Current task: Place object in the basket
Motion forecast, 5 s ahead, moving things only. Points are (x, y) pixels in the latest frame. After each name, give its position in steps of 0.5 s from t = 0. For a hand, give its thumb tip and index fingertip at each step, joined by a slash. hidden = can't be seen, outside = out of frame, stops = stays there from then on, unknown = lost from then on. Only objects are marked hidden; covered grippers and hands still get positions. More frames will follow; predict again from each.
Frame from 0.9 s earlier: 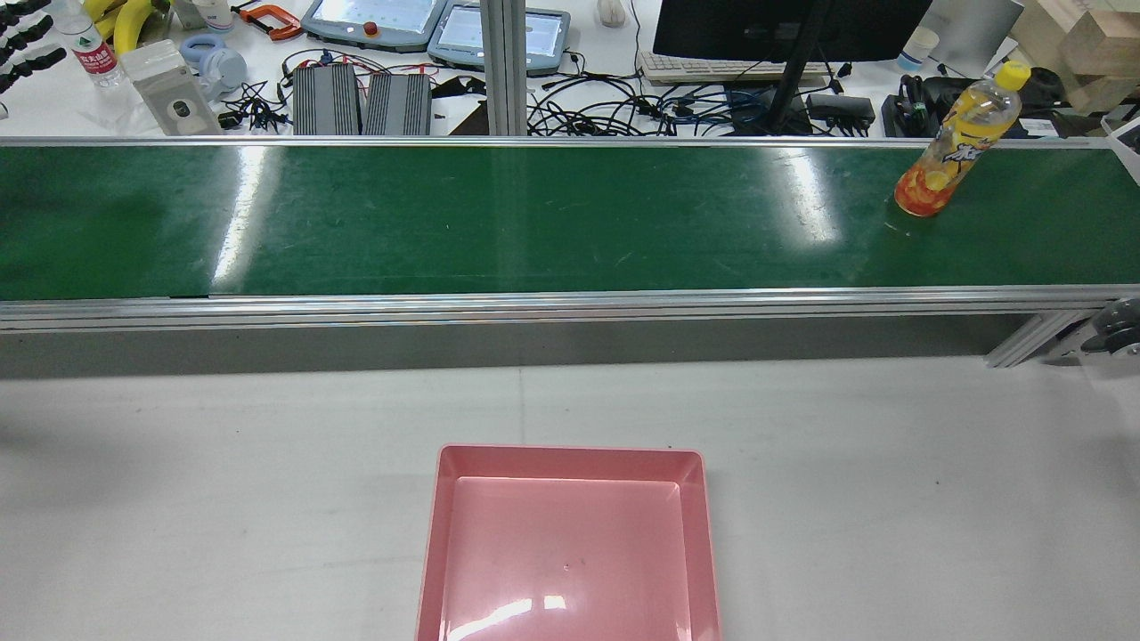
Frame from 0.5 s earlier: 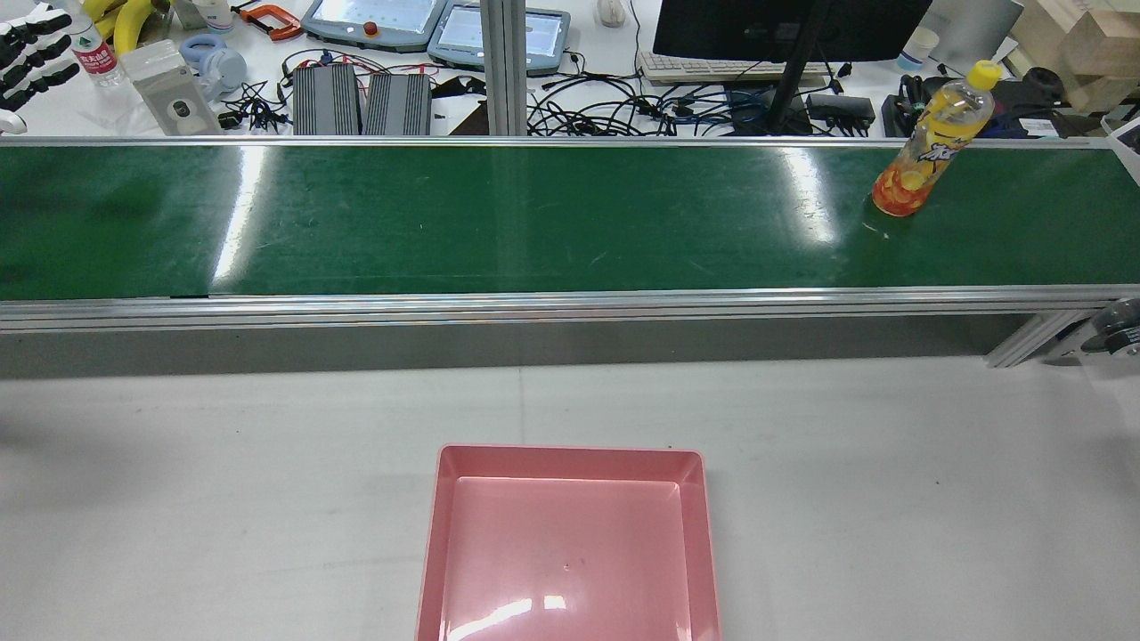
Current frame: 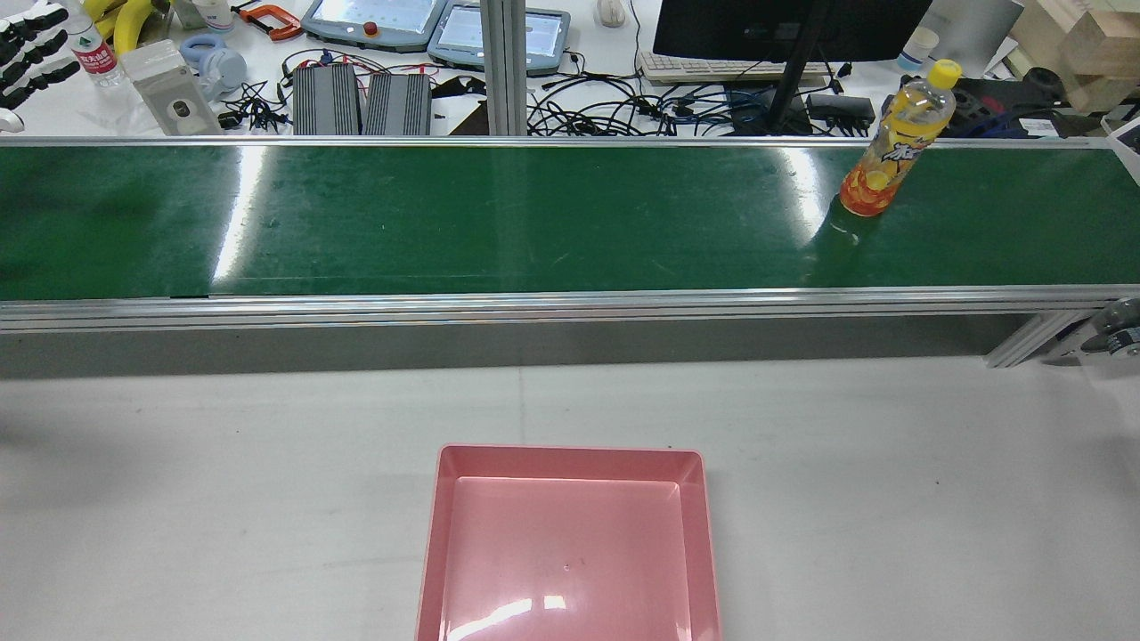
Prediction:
yellow-capped drink bottle: (900, 141) (865, 139) (829, 139) (795, 139) (759, 137) (725, 137) (687, 137) (651, 135) (615, 135) (576, 135) (539, 135)
five-fingered robot hand: (23, 125)/(55, 7) (20, 123)/(54, 6) (21, 124)/(55, 7) (20, 123)/(55, 7) (20, 123)/(55, 7) (20, 123)/(55, 7) (20, 123)/(55, 7) (26, 122)/(64, 5) (88, 107)/(126, 2) (184, 116)/(229, 15) (263, 142)/(309, 39)

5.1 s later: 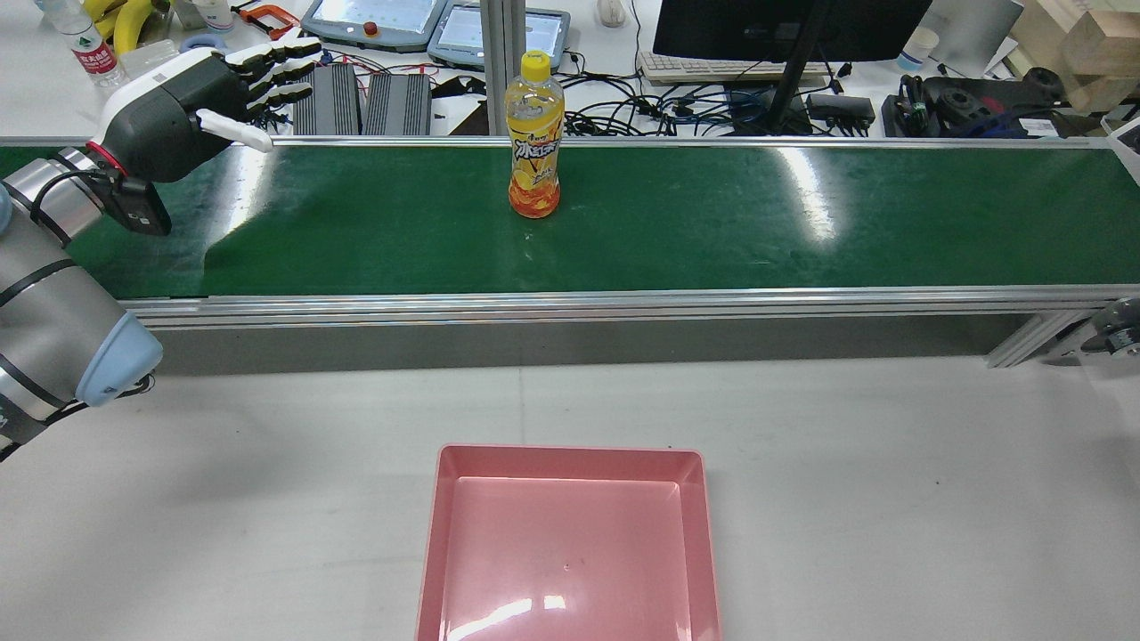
yellow-capped drink bottle: (534, 135) (496, 135) (458, 135) (426, 136) (394, 137) (399, 143) (469, 196) (533, 290) (575, 390) (620, 479) (679, 479)
five-fingered robot hand: (273, 146)/(319, 43) (315, 153)/(364, 48) (351, 155)/(396, 57) (379, 148)/(412, 77) (406, 142)/(428, 98) (443, 139)/(456, 109) (517, 193)/(527, 162) (579, 298)/(593, 264) (618, 411)/(636, 372) (649, 518)/(680, 459) (620, 564)/(725, 366)

